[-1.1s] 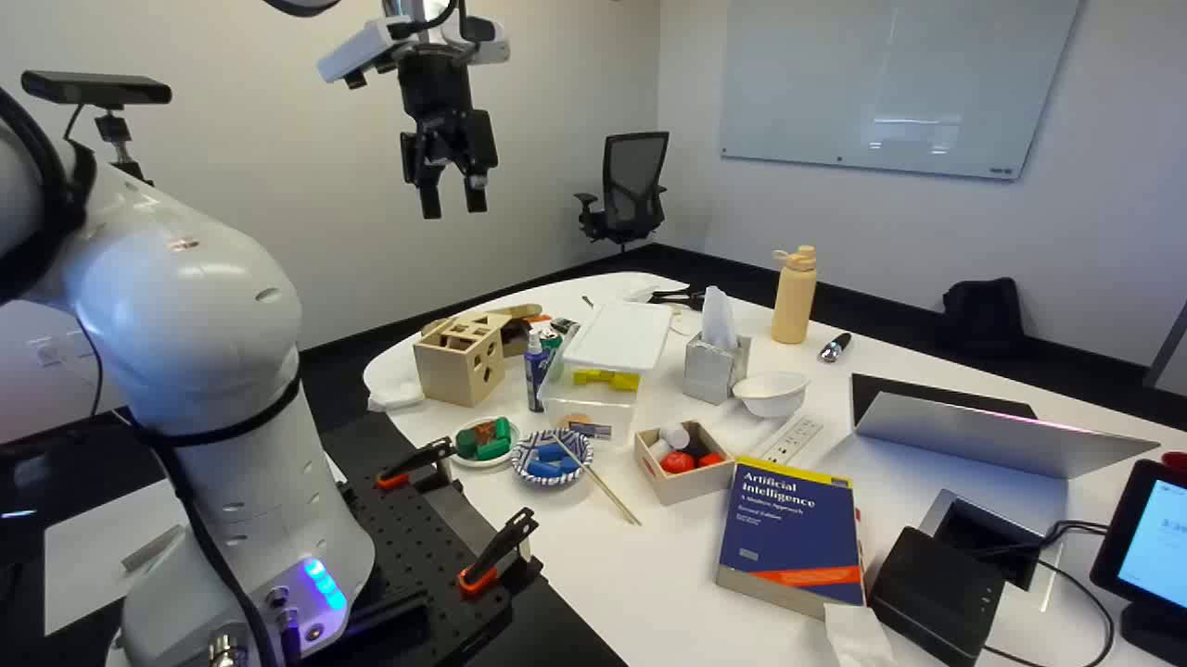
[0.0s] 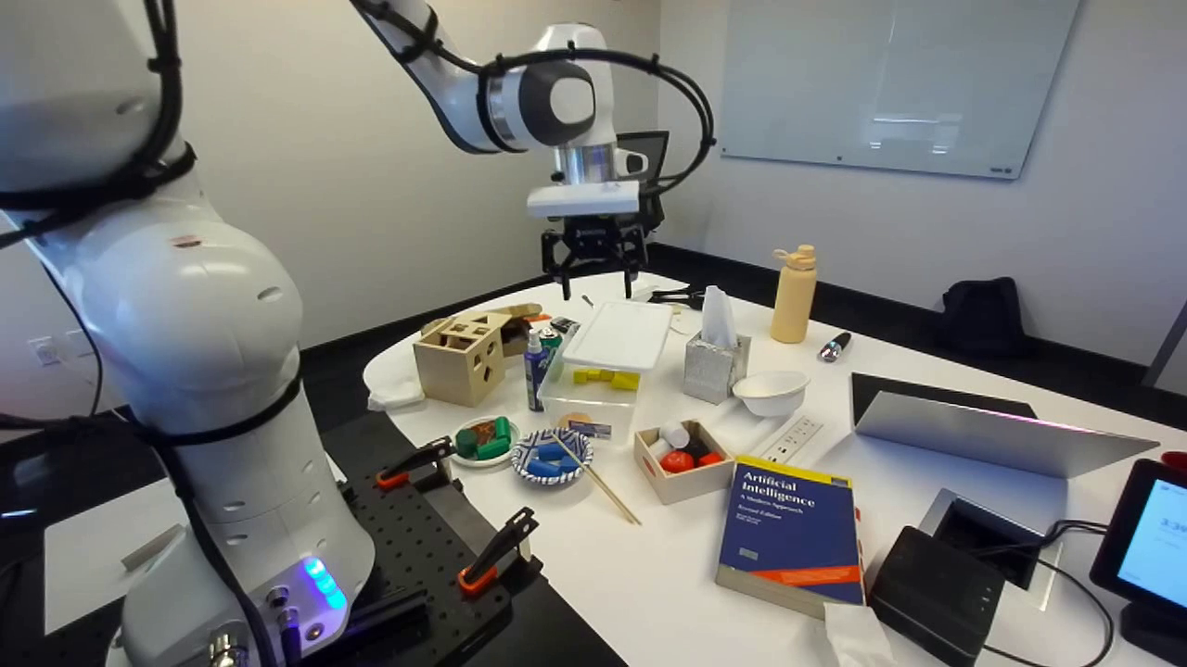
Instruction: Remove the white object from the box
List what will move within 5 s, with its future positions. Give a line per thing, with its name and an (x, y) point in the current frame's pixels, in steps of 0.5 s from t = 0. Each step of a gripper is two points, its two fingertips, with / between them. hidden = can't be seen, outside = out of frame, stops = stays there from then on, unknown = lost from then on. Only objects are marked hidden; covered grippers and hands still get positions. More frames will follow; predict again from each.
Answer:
white cylindrical object: (673, 435) (673, 435) (673, 435) (673, 435) (673, 435) (672, 435) (671, 435) (671, 435) (667, 434) (669, 427) (645, 374)
gripper: (627, 296)/(571, 298) (669, 362)/(618, 359) (701, 420)/(655, 414) (719, 431)/(676, 423) (725, 425)/(683, 417) (706, 428)/(664, 418) (696, 433)/(653, 422) (688, 438)/(645, 427) (675, 439)/(651, 433) (677, 434)/(654, 429) (656, 382)/(634, 377)

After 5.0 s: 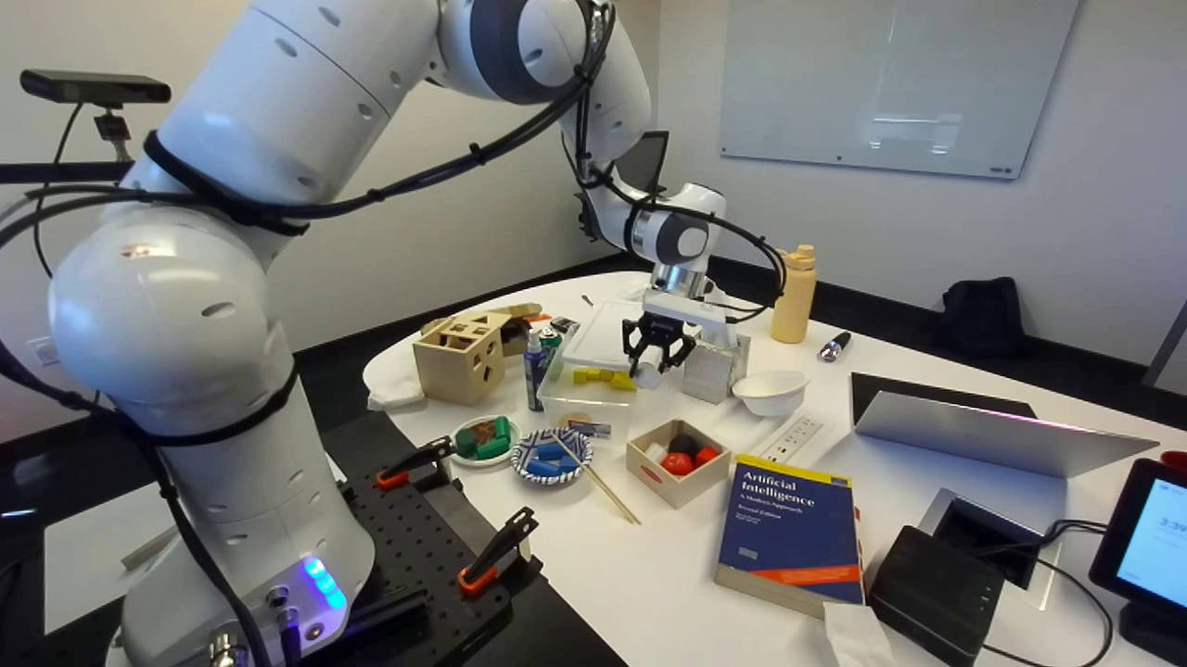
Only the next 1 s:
white cylindrical object: (645, 374) (600, 375) (619, 421)
gripper: (656, 382)/(634, 377) (608, 376)/(583, 370) (615, 378)/(574, 367)

